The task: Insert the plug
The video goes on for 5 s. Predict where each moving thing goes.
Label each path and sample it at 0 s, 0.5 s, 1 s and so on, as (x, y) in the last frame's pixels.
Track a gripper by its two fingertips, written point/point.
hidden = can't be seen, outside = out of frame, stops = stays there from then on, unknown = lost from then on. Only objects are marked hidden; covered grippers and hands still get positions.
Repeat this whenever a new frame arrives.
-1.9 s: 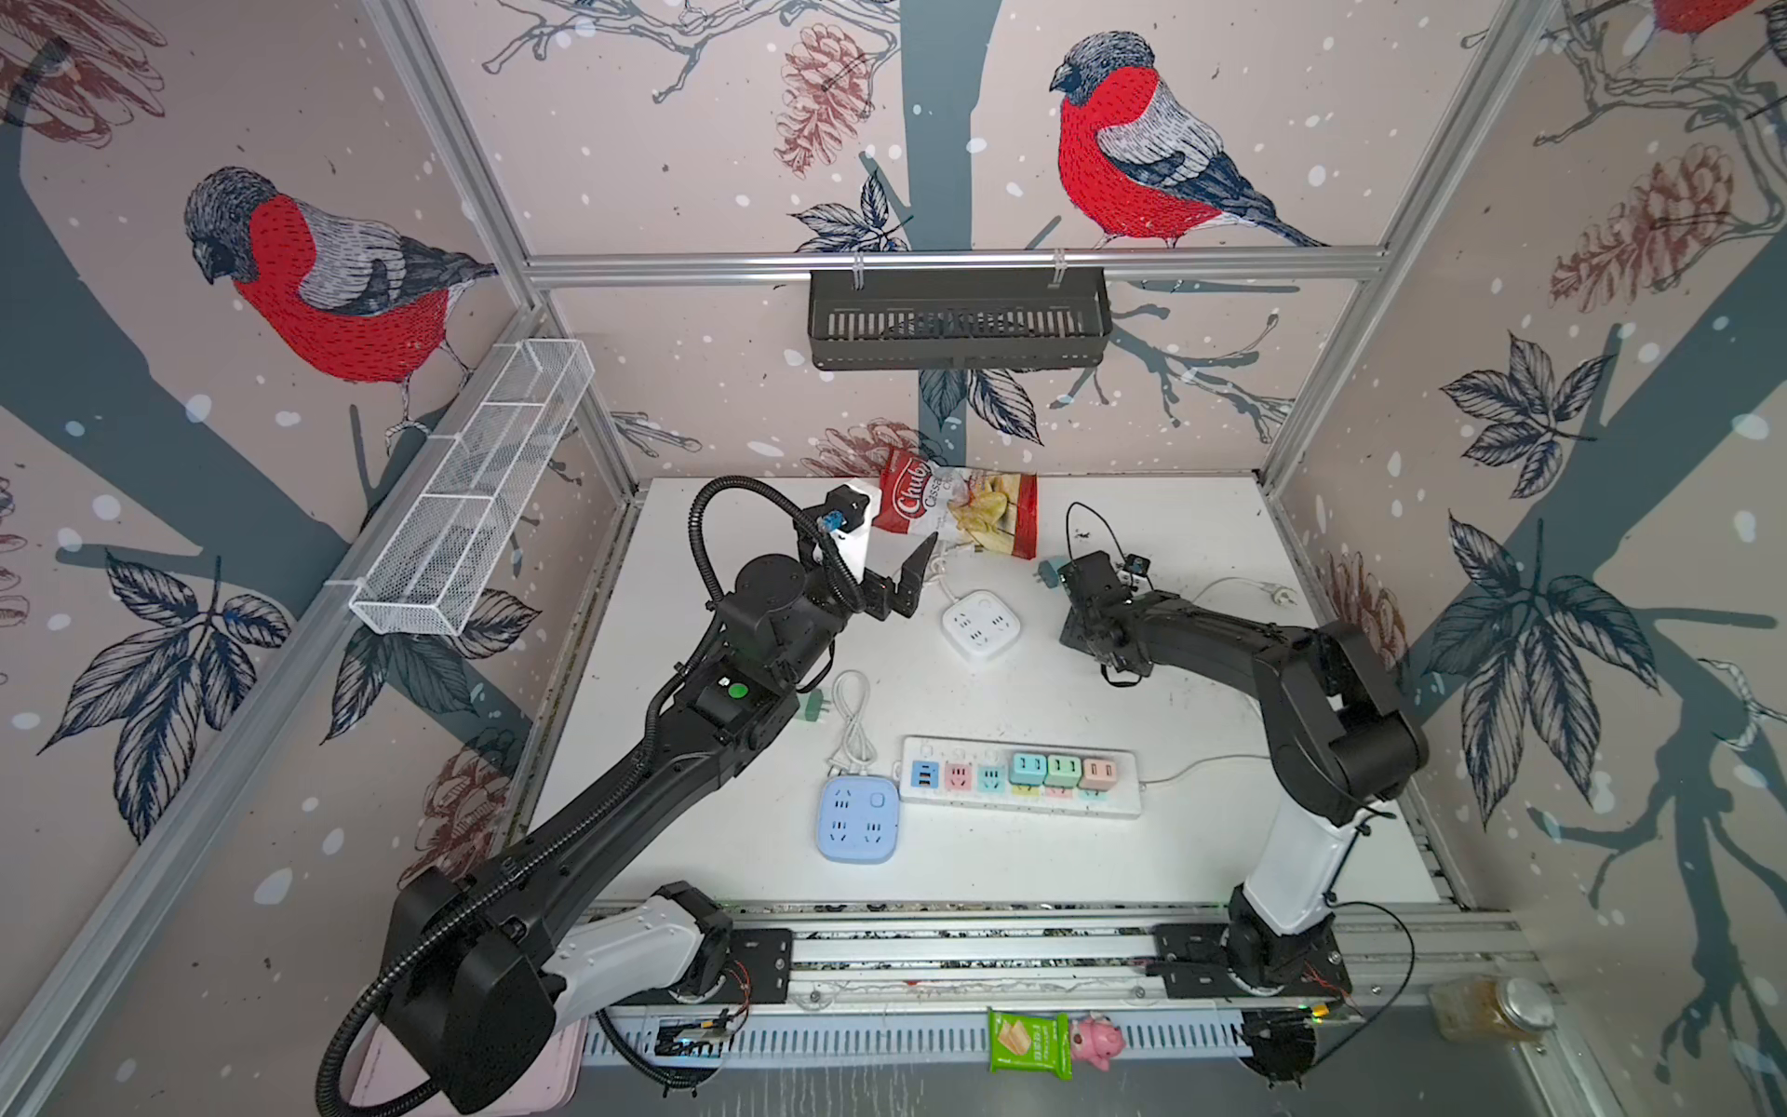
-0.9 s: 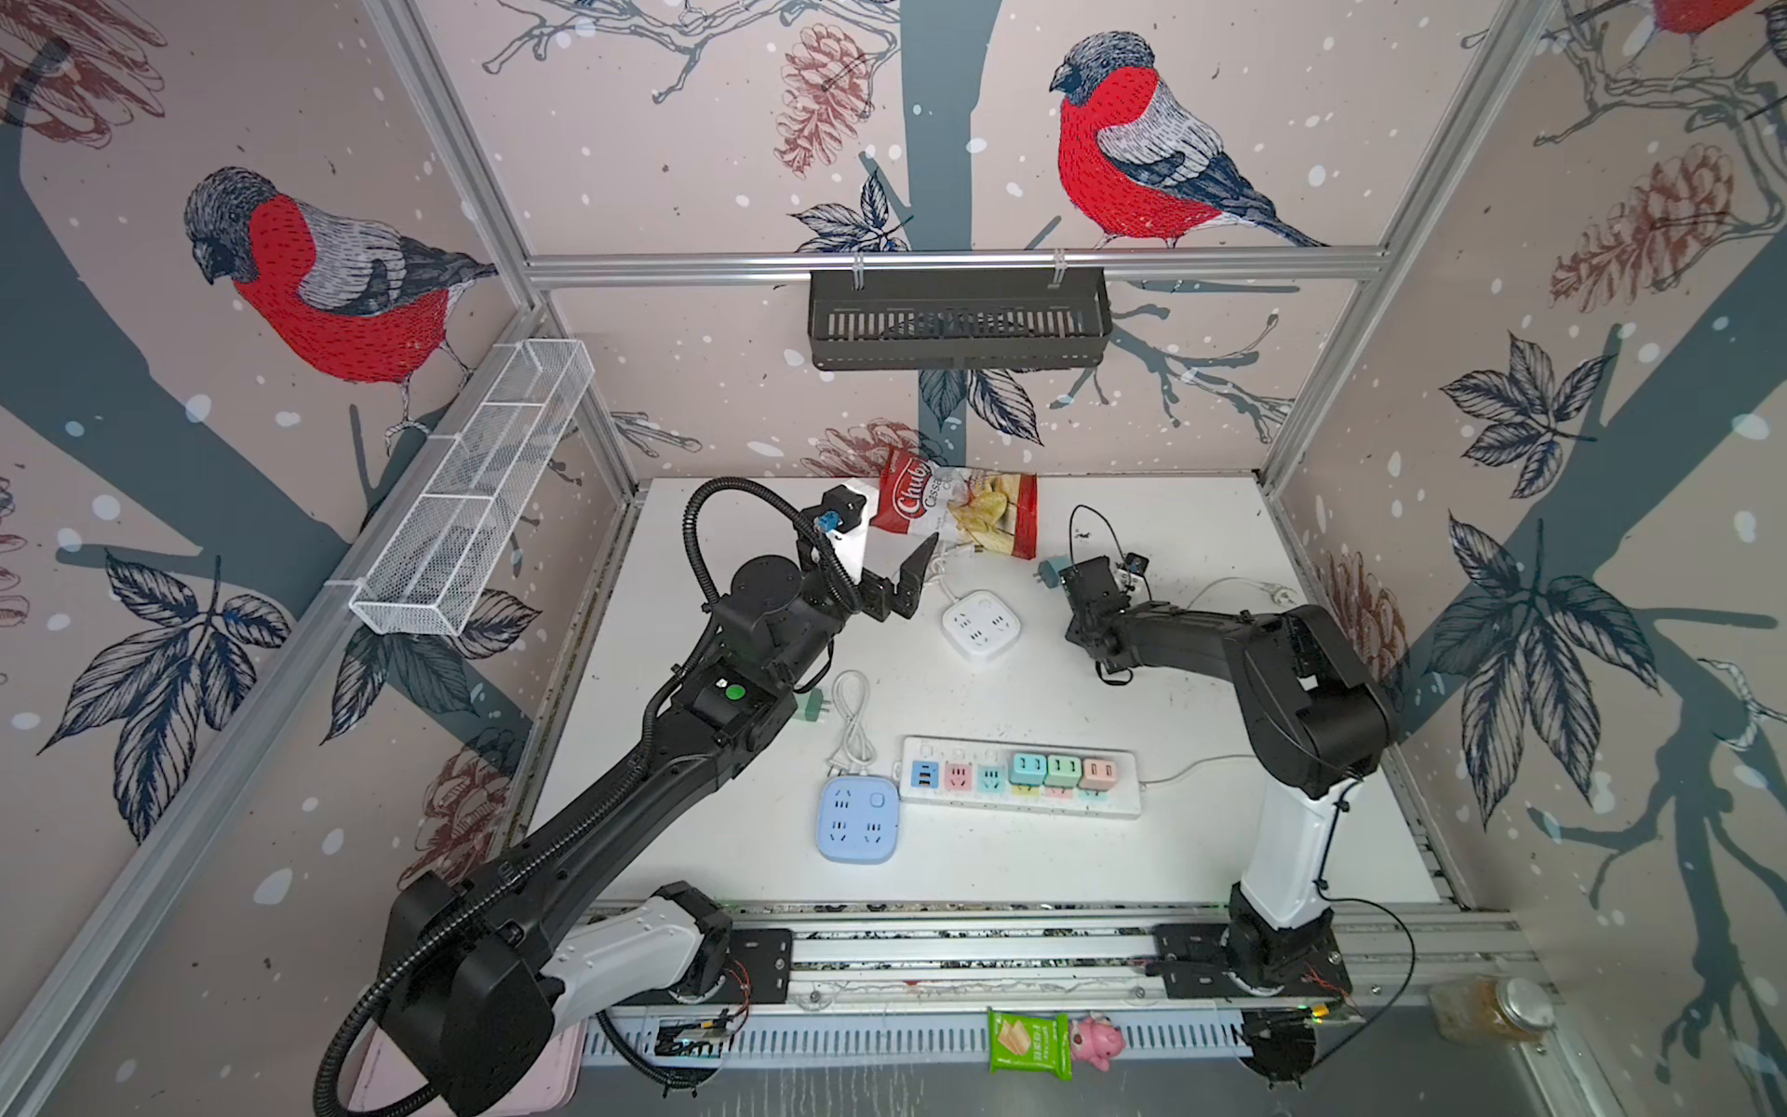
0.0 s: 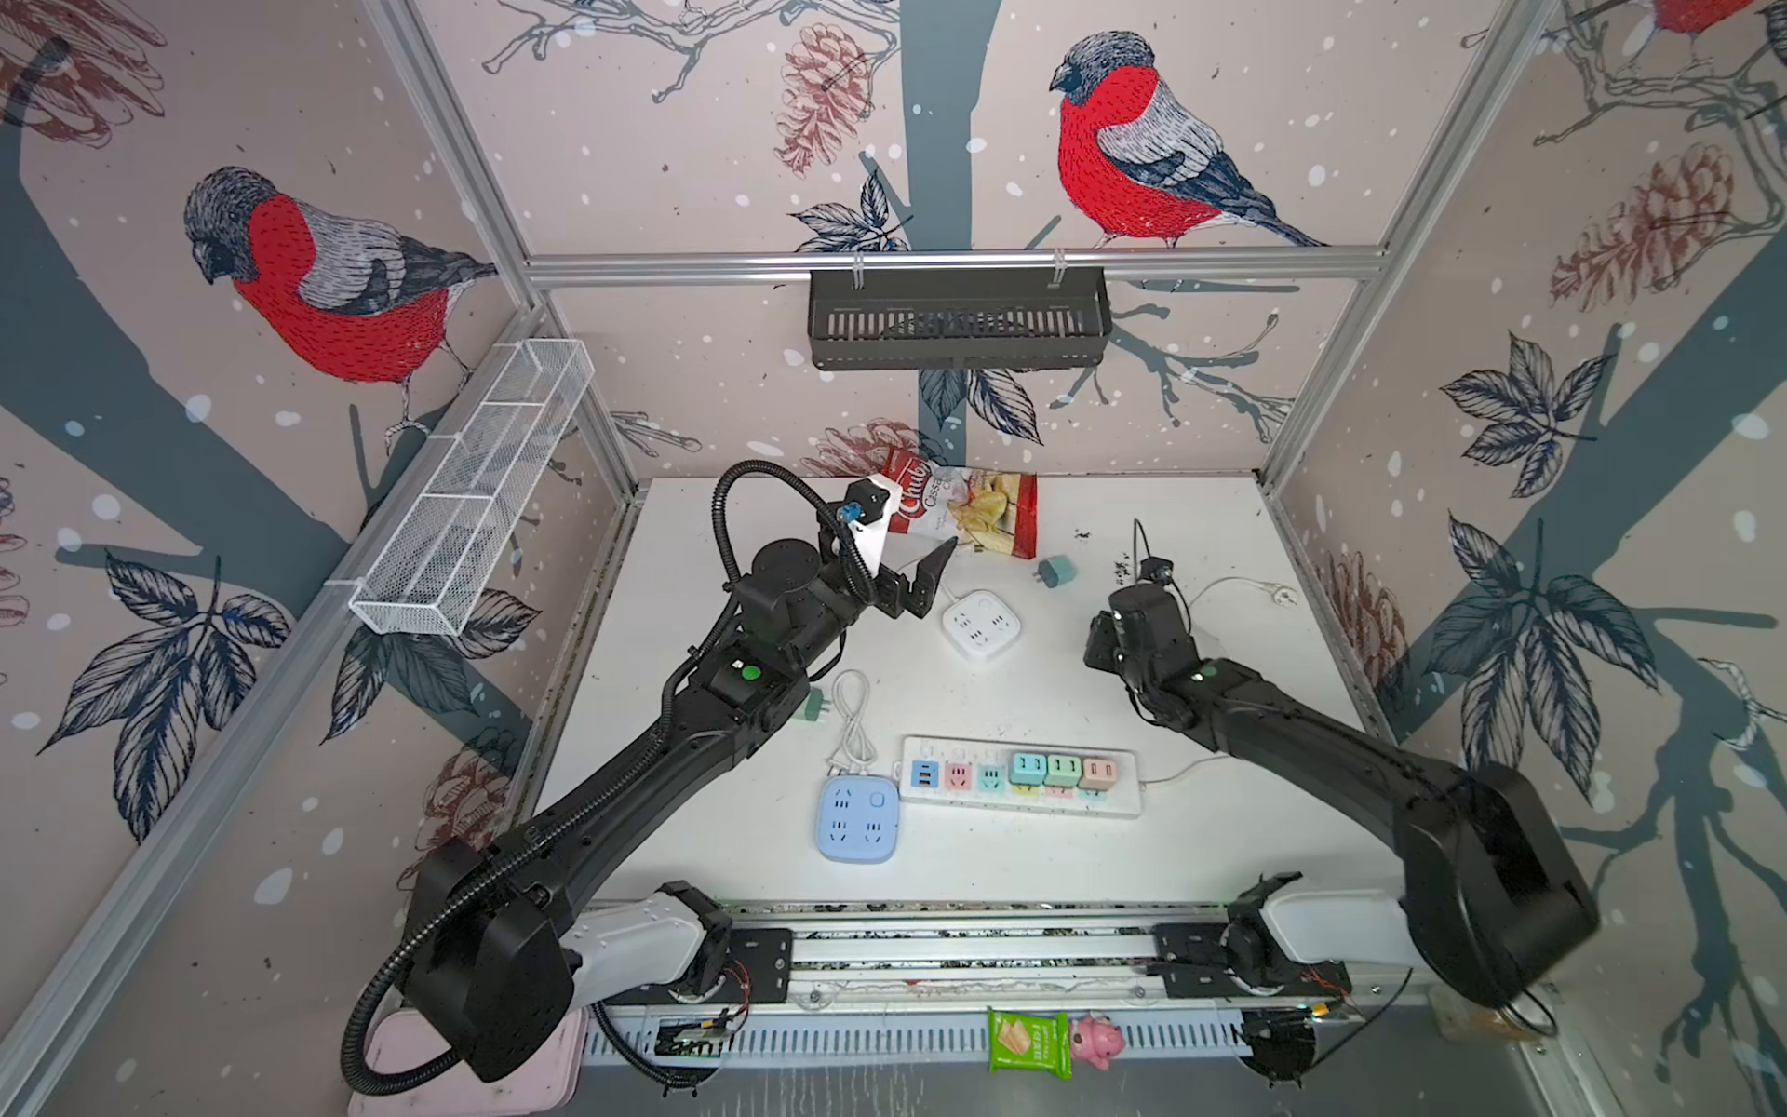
teal plug: hidden (1120, 653) (1078, 681) (1106, 695) (1097, 707) (1099, 705) (1099, 704) (1094, 706) (1089, 707) (1081, 712) (1075, 712)
left gripper: (958, 536)/(907, 519) (983, 547)/(933, 525) (1014, 572)/(966, 547) (1044, 634)/(997, 592) (1089, 693)/(1053, 648) (1092, 693)/(1056, 649) (1094, 696)/(1061, 653) (1091, 713)/(1073, 667) (1089, 723)/(1083, 679) (1081, 723)/(1081, 698) (1078, 723)/(1081, 698)
right gripper: (1092, 659)/(1108, 639) (1095, 645)/(1131, 639) (1058, 679)/(1092, 665) (1083, 698)/(1120, 676) (1078, 712)/(1111, 684) (1079, 711)/(1113, 683) (1080, 711)/(1112, 682) (1077, 717)/(1105, 687) (1072, 720)/(1097, 690) (1067, 726)/(1092, 695) (1053, 729)/(1122, 662)

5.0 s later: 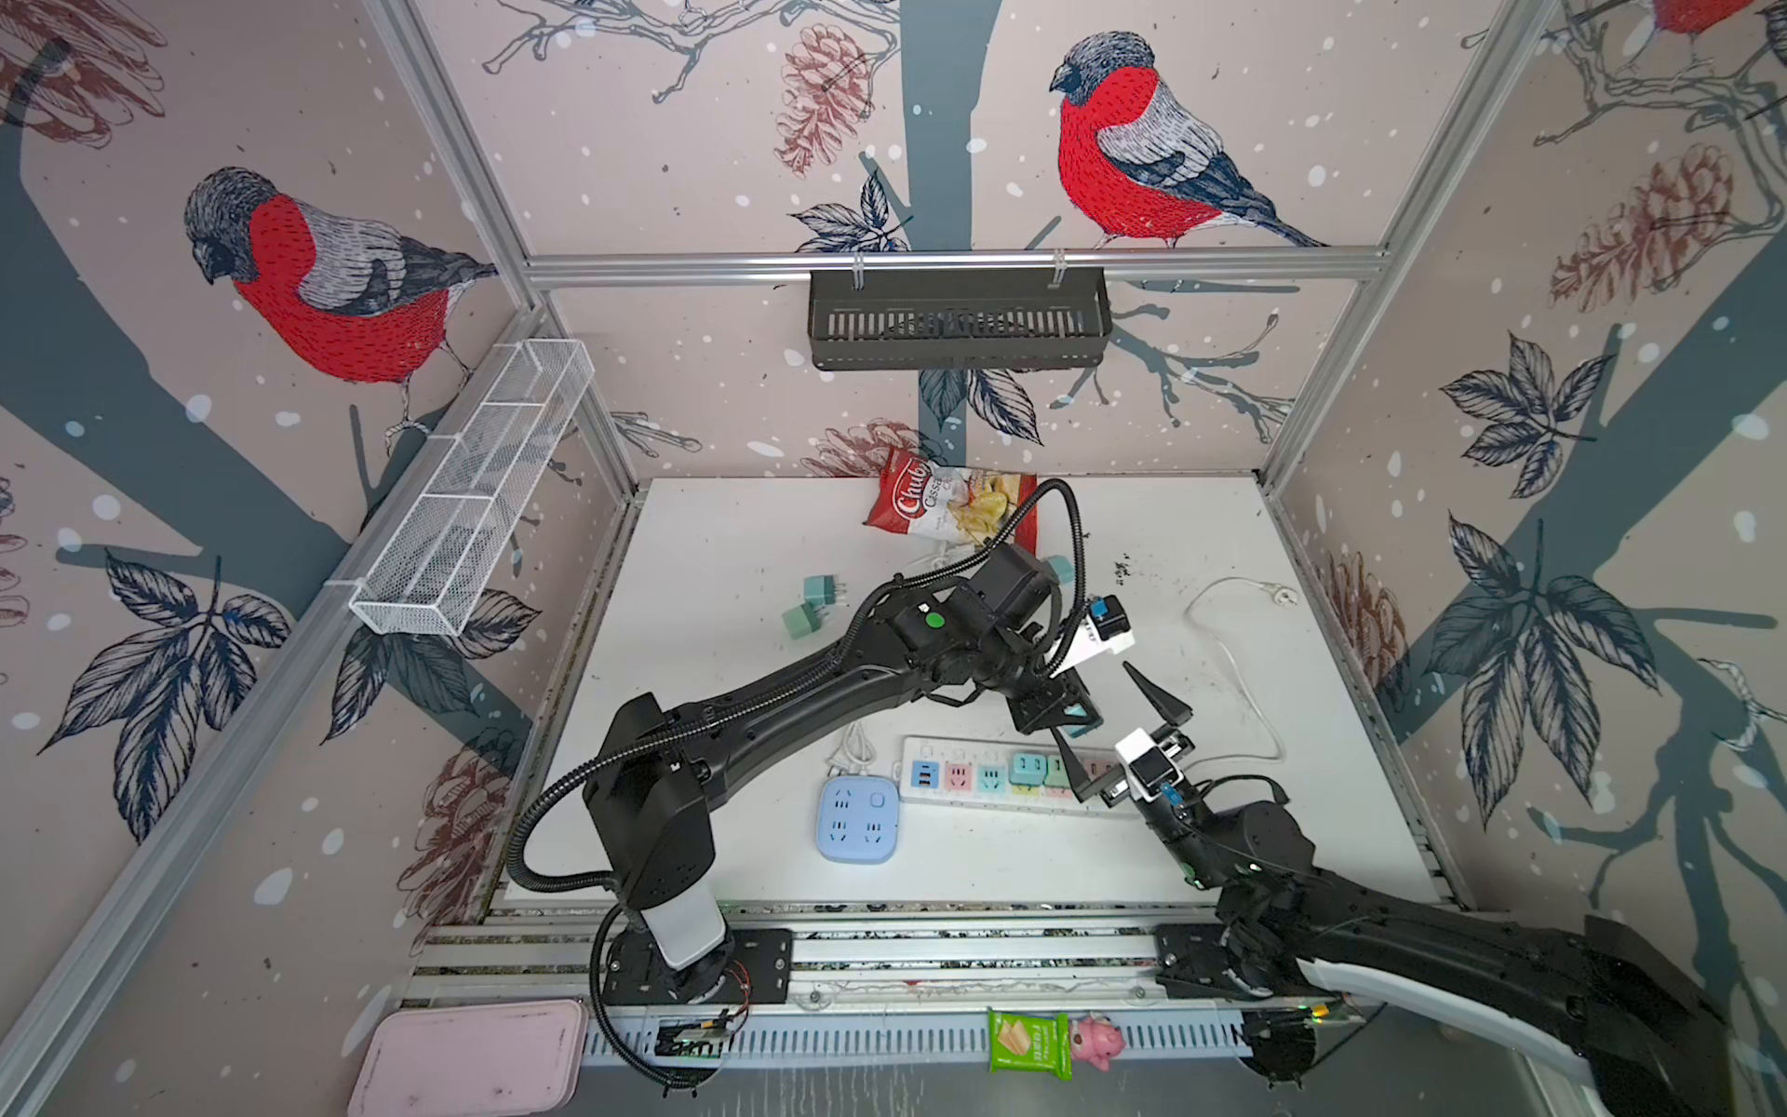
teal plug: (1075, 712) (1019, 648) hidden hidden hidden hidden hidden hidden hidden hidden hidden
left gripper: (1078, 723)/(1081, 698) (1004, 669)/(995, 648) (943, 713)/(942, 690) (920, 747)/(922, 722) (948, 763)/(951, 738) (969, 767)/(972, 741) (980, 770)/(982, 745) (983, 771)/(986, 746) (985, 776)/(988, 751) (988, 781)/(991, 753) (987, 809)/(989, 737)
right gripper: (1053, 729)/(1122, 662) (1100, 695)/(1181, 656) (1182, 658)/(1258, 656) (1230, 637)/(1301, 656) stops

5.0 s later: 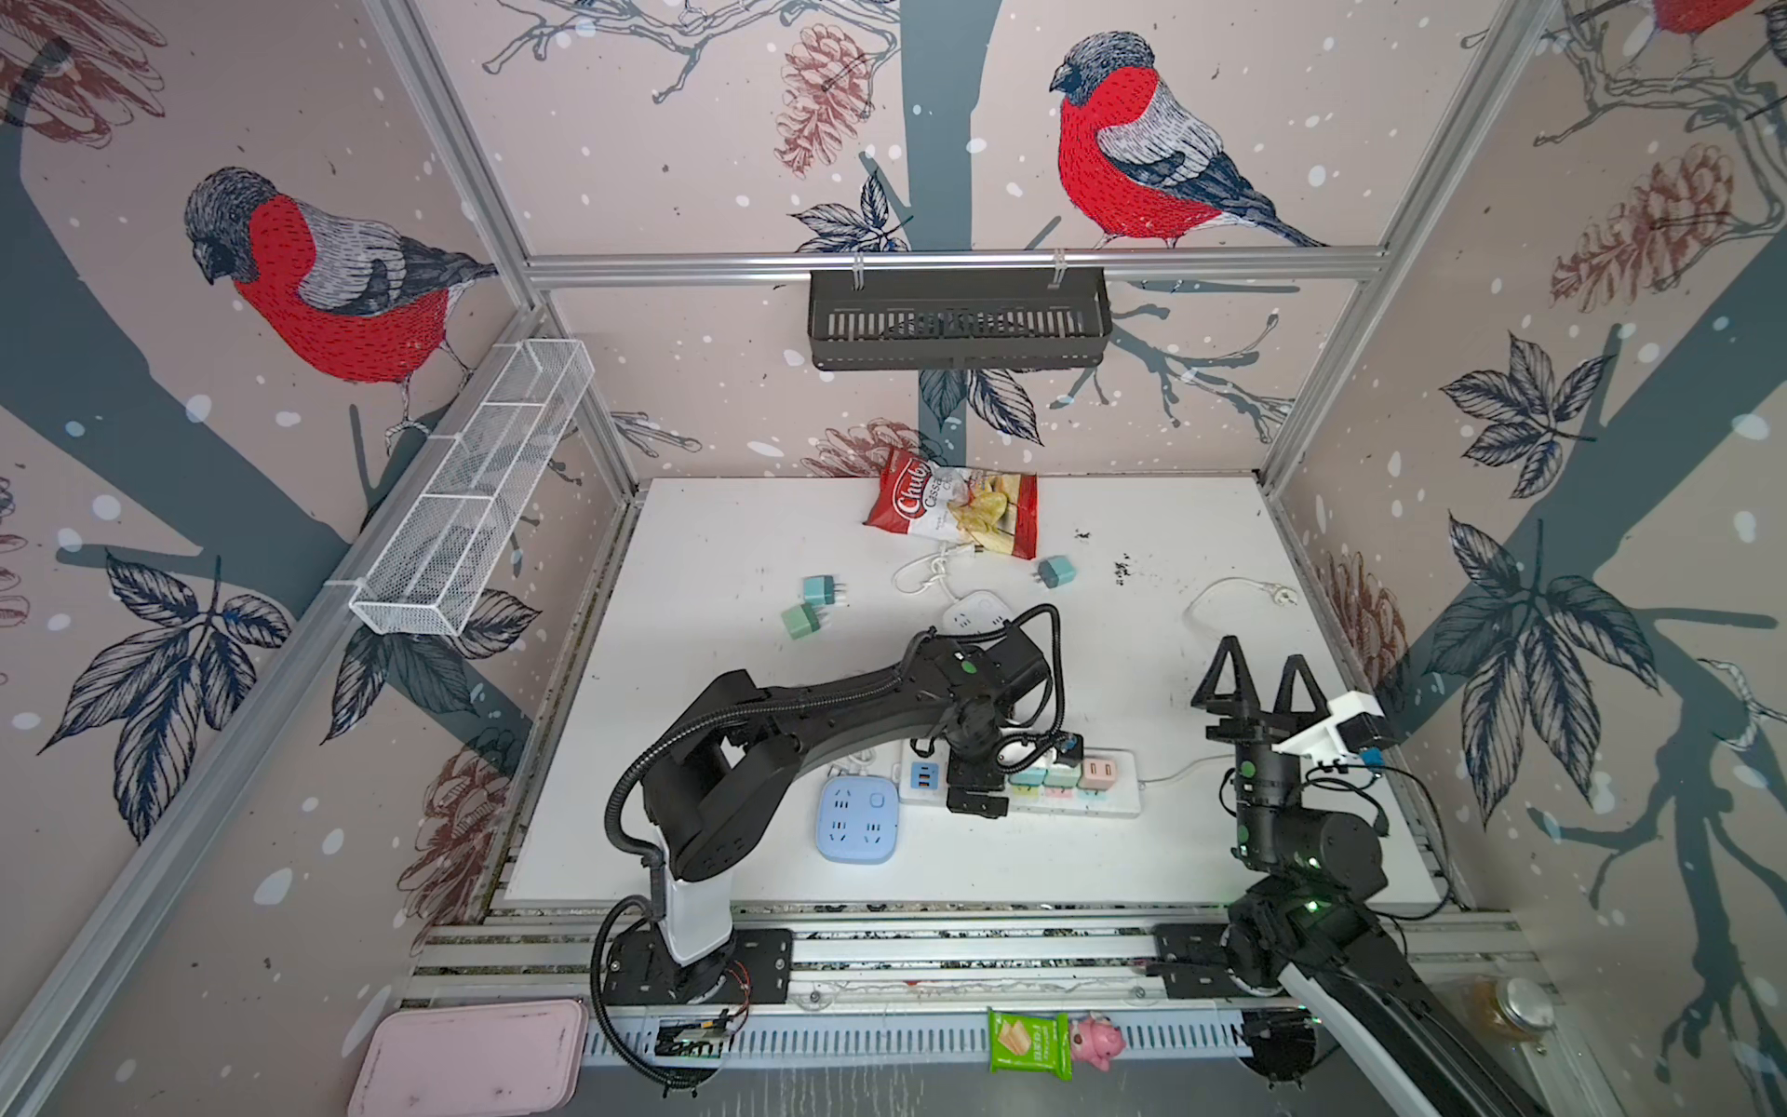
teal plug: (1055, 570) (1055, 570) (1055, 570) (1055, 570) (1055, 570) hidden hidden hidden hidden hidden (1064, 608)
left gripper: (986, 813)/(988, 740) (1005, 757)/(995, 696) (992, 605)/(950, 576) (934, 530)/(881, 526) (899, 511)/(846, 517) (891, 503)/(838, 511) (881, 500)/(828, 508) (895, 501)/(842, 506) (905, 507)/(852, 508) (941, 519)/(888, 508) (981, 541)/(931, 523)
right gripper: (1229, 637)/(1296, 653) (1207, 639)/(1274, 649) (1188, 607)/(1235, 636) (1119, 600)/(1146, 607) (1052, 593)/(1075, 576) (1024, 569)/(1054, 549) (1019, 569)/(1051, 556) (1033, 582)/(1059, 562) (1035, 588)/(1061, 568) (1047, 612)/(1069, 595) (1047, 616)/(1083, 610)

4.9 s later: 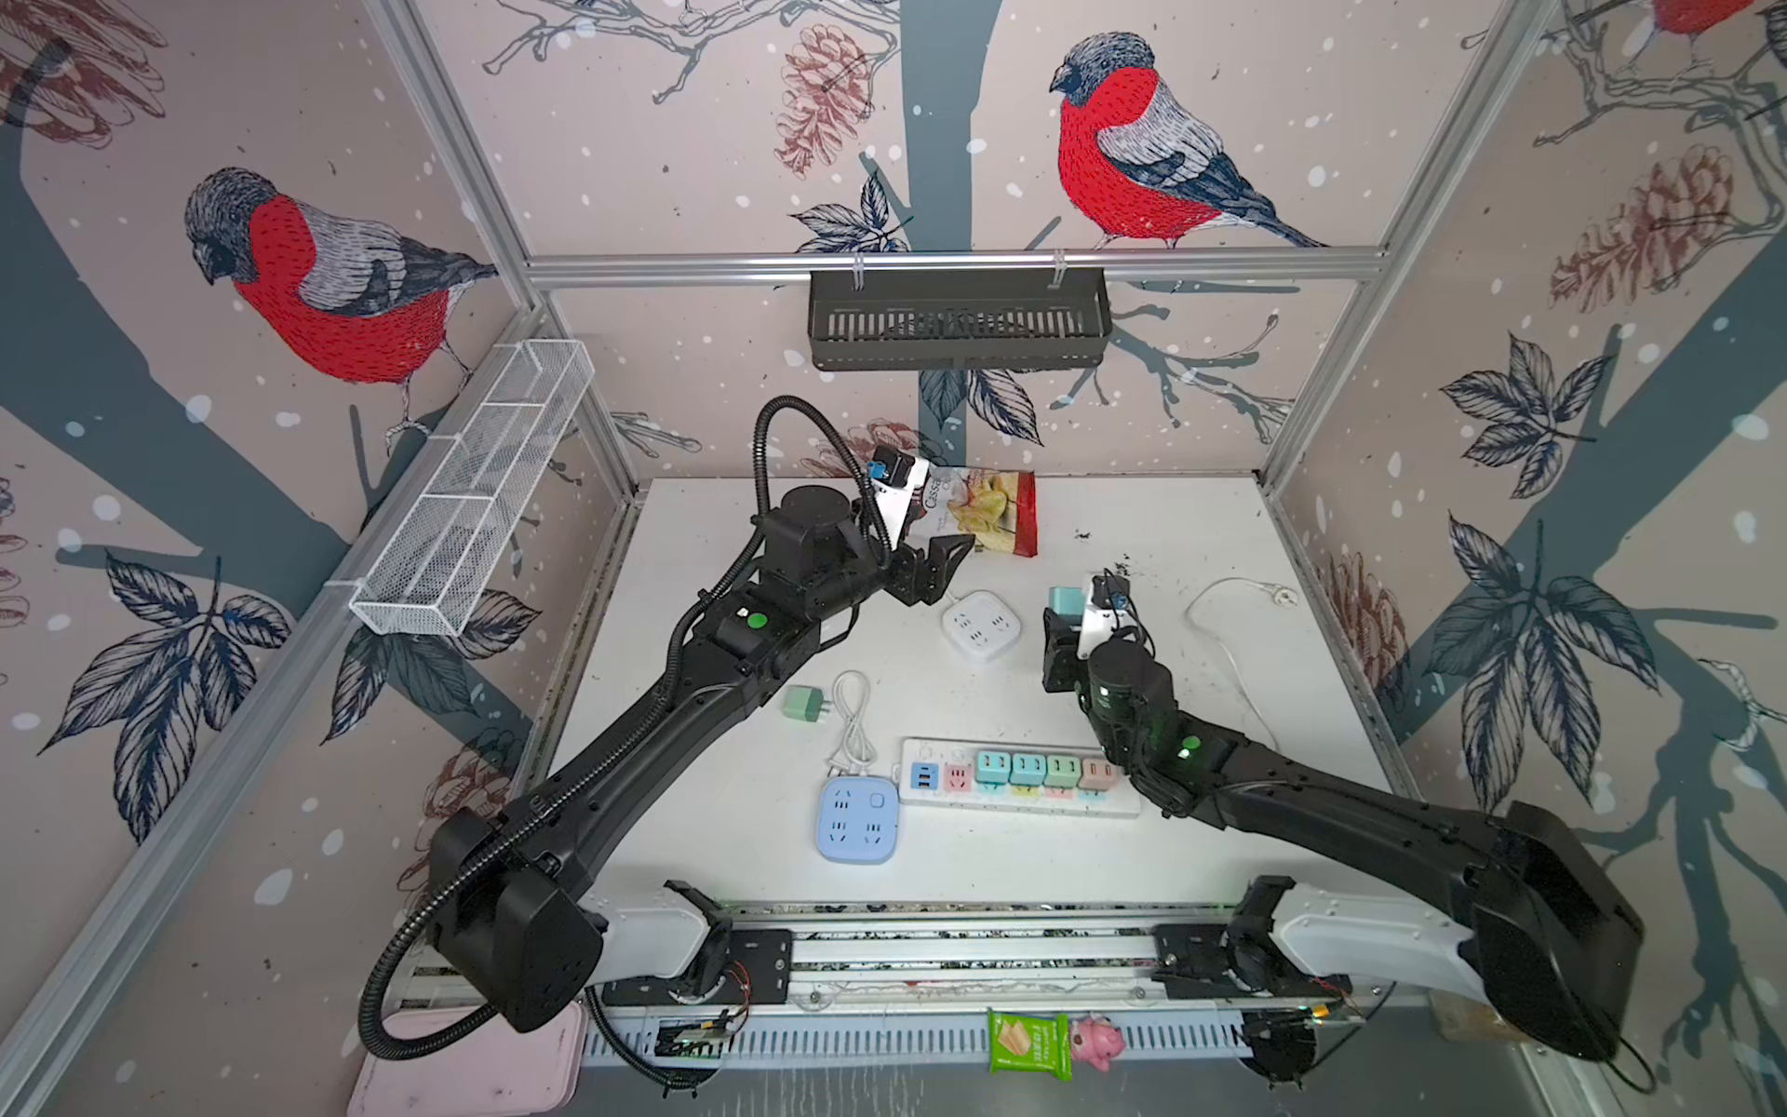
teal plug: (1064, 603) (1064, 637) (1071, 658) (1078, 679) (1083, 687) (1092, 681) (1096, 677) (1087, 686) (1073, 696) (1070, 693) (1025, 650)
left gripper: (974, 536)/(924, 519) (1022, 575)/(974, 547) (1044, 609)/(1000, 575) (1066, 643)/(1026, 603) (1082, 659)/(1044, 617) (1090, 676)/(1057, 633) (1090, 694)/(1067, 649) (1084, 701)/(1072, 659) (1074, 705)/(1074, 675) (1072, 701)/(1075, 679) (1034, 652)/(1024, 632)
right gripper: (1047, 612)/(1083, 606) (1044, 648)/(1083, 634) (1052, 670)/(1089, 651) (1061, 692)/(1095, 669) (1067, 701)/(1100, 676) (1075, 697)/(1108, 672) (1079, 694)/(1113, 669) (1071, 703)/(1102, 676) (1059, 713)/(1087, 682) (1049, 710)/(1102, 666) (1052, 703)/(1128, 651)

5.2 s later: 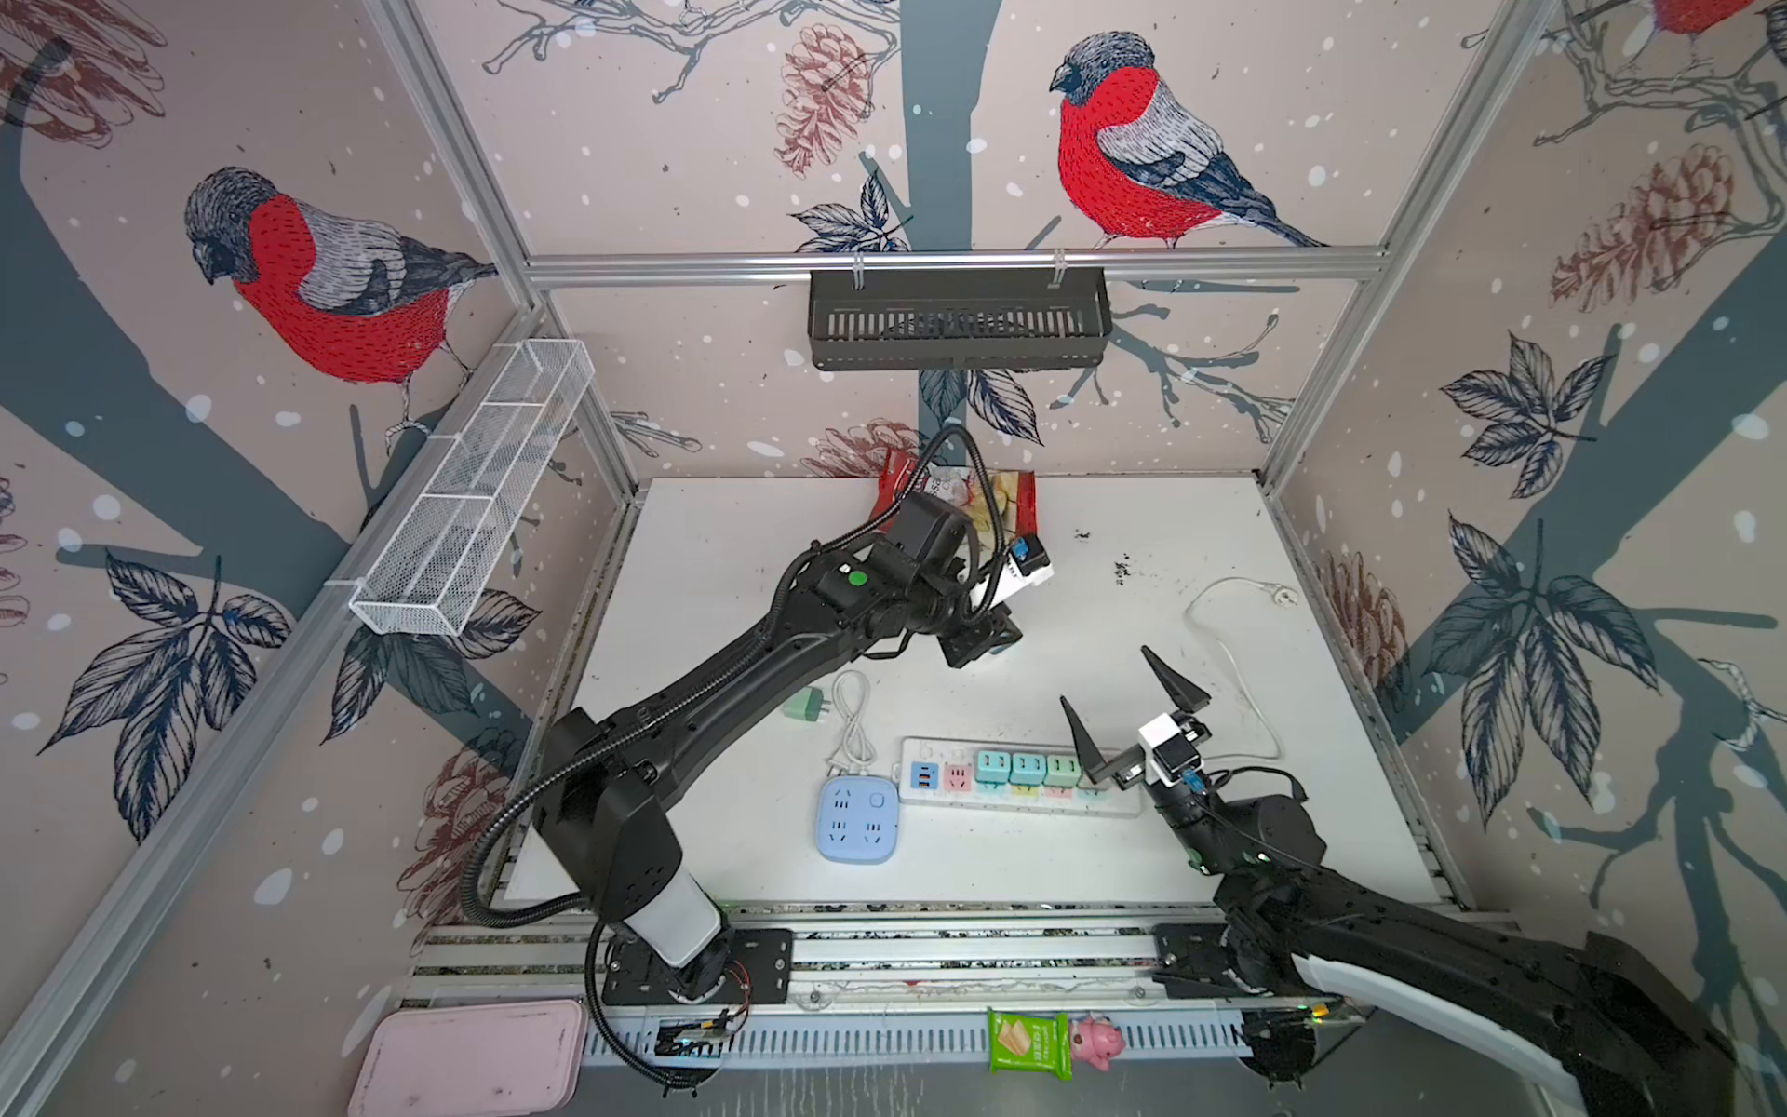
left gripper: (1008, 645)/(994, 626) (950, 699)/(945, 676) (901, 746)/(904, 721) (915, 754)/(918, 728) (931, 785)/(934, 760) (939, 769)/(942, 744) (944, 779)/(947, 754) stops
right gripper: (1061, 695)/(1142, 645) (1145, 661)/(1227, 642) (1218, 630)/(1300, 640) stops

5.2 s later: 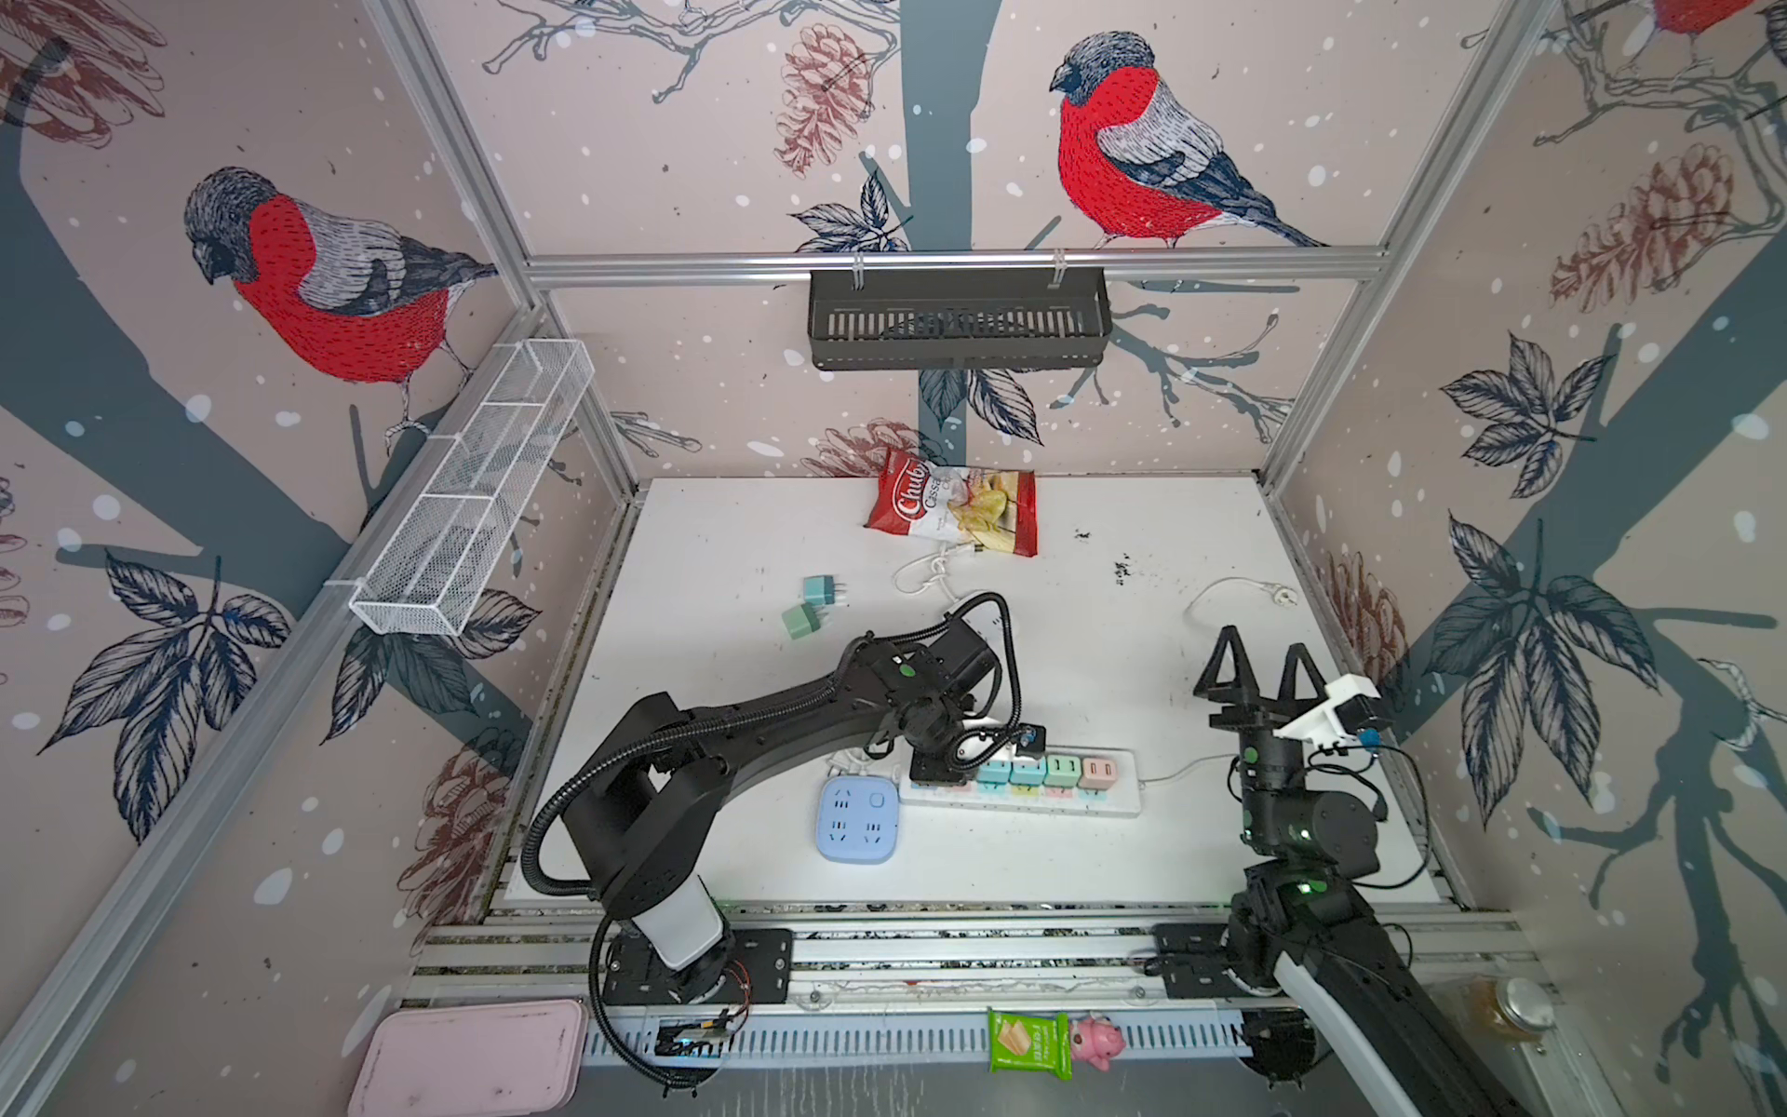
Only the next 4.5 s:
teal plug: (991, 765) (991, 765) (991, 765) (991, 765) (1009, 754) (1036, 738) (1053, 729) stops
long white power strip: (1019, 776) (1019, 776) (1019, 776) (1019, 776) (1036, 766) (1062, 752) (1078, 743) stops
left gripper: (947, 782)/(949, 757) (949, 780)/(951, 755) (949, 779)/(952, 754) (951, 781)/(954, 756) (969, 770)/(972, 744) (995, 753)/(998, 726) (1012, 750)/(1014, 704) (1009, 710)/(978, 666) (901, 640)/(841, 633) (807, 623)/(740, 641)
right gripper: (1231, 626)/(1298, 642) (1231, 626)/(1298, 642) (1231, 626)/(1298, 642) (1231, 626)/(1298, 642) (1236, 625)/(1303, 644) (1244, 623)/(1309, 646) (1252, 623)/(1315, 649) (1221, 596)/(1281, 631) (1109, 595)/(1146, 622) (1013, 597)/(1024, 623)

